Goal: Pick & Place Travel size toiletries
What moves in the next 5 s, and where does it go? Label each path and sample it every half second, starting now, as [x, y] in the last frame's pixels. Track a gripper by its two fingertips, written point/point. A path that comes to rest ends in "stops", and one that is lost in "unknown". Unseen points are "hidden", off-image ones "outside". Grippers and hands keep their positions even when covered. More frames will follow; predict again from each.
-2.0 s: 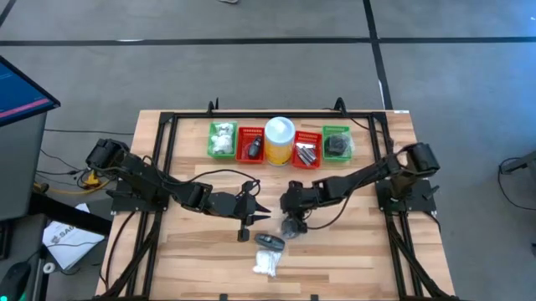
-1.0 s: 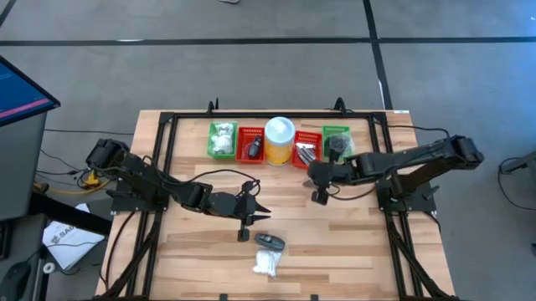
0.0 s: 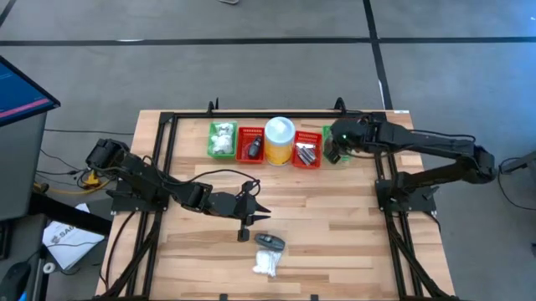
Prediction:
robot's left gripper: [271, 213]/[271, 216] [271, 213]/[271, 216] [271, 213]/[271, 216] [271, 213]/[271, 216] [271, 213]/[271, 216] [271, 213]/[271, 216] [271, 213]/[271, 216] [269, 225]/[268, 229] [271, 235]/[269, 248] [276, 231]/[274, 248] [278, 233]/[276, 248]
robot's right gripper: [333, 137]/[333, 137] [340, 130]/[340, 130] [344, 127]/[344, 127] [342, 128]/[344, 127] [340, 130]/[345, 125] [325, 147]/[329, 143] [311, 180]/[314, 173] [305, 213]/[307, 205] [300, 225]/[301, 217] stops

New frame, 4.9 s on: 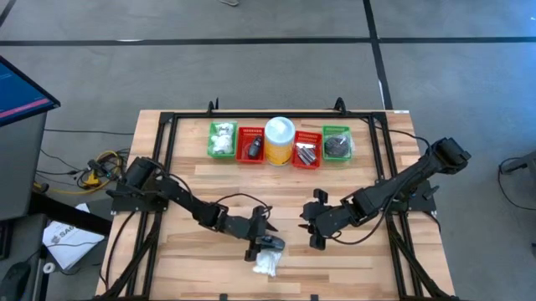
dark gray deodorant stick: [270, 242] [270, 241] [271, 238] [271, 233] [265, 218] [260, 197] [255, 179] [252, 164] [249, 150] [245, 139] [247, 142]
robot's left gripper: [278, 232]/[276, 248] [277, 234]/[275, 249] [278, 233]/[276, 244] [277, 231]/[276, 242] [272, 216]/[272, 227] [264, 193]/[268, 205] [257, 175]/[263, 184] [253, 163]/[260, 170] [246, 150]/[254, 155] [244, 136]/[253, 140] [246, 139]/[255, 142]

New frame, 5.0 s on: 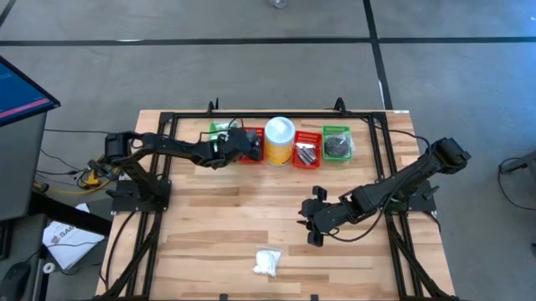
robot's left gripper: [246, 139]/[255, 142] [247, 140]/[256, 144] [247, 140]/[256, 143] [247, 139]/[259, 144] [261, 163]/[268, 172] [265, 203]/[268, 216] [264, 220]/[265, 233] [262, 234]/[262, 245] [262, 240]/[260, 251] [259, 244]/[257, 255] [256, 246]/[255, 255]

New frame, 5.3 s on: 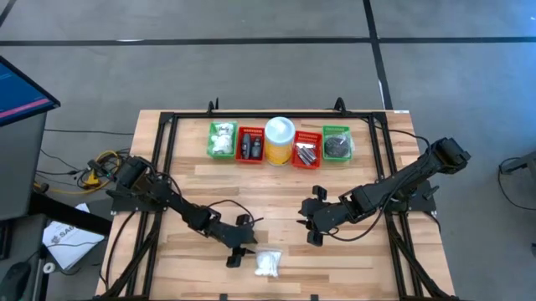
robot's left gripper: [257, 245]/[255, 254] [261, 248]/[259, 256] [261, 251]/[261, 251] [260, 252]/[260, 254] [260, 249]/[258, 257] [262, 247]/[260, 256] [263, 245]/[261, 254] [265, 243]/[263, 251] [266, 247]/[266, 247] [267, 245]/[266, 249] [268, 246]/[266, 255]

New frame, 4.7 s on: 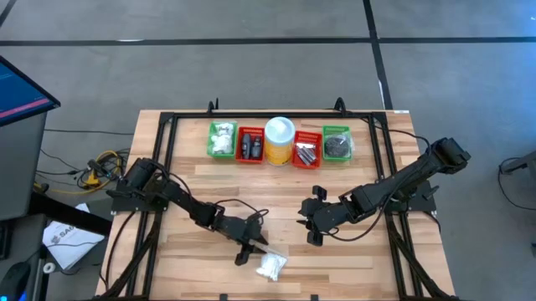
clear bag of white items: [272, 264] [272, 264] [272, 264] [272, 264] [270, 258] [260, 237] [245, 206] [232, 178] [226, 159] [220, 150] [219, 145]
robot's left gripper: [268, 246]/[267, 254] [268, 245]/[267, 254] [270, 247]/[268, 257] [270, 252]/[269, 255] [270, 252]/[270, 252] [261, 231]/[261, 231] [243, 199]/[243, 199] [224, 175]/[224, 175] [218, 158]/[218, 158] [213, 148]/[213, 148] [210, 141]/[210, 141]

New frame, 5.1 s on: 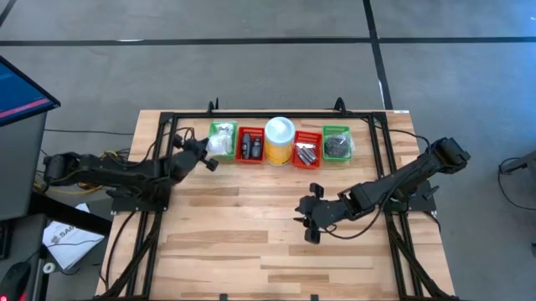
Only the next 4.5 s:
clear bag of white items: [219, 144] [222, 140] [224, 140] [224, 137] [224, 137] [223, 136] [223, 136] [222, 136] [221, 133] [221, 131]
robot's left gripper: [208, 139]/[208, 139] [213, 135]/[213, 135] [216, 137]/[216, 137] [216, 132]/[216, 132] [216, 132]/[217, 133] [211, 127]/[214, 129] [233, 144]/[235, 147] stops

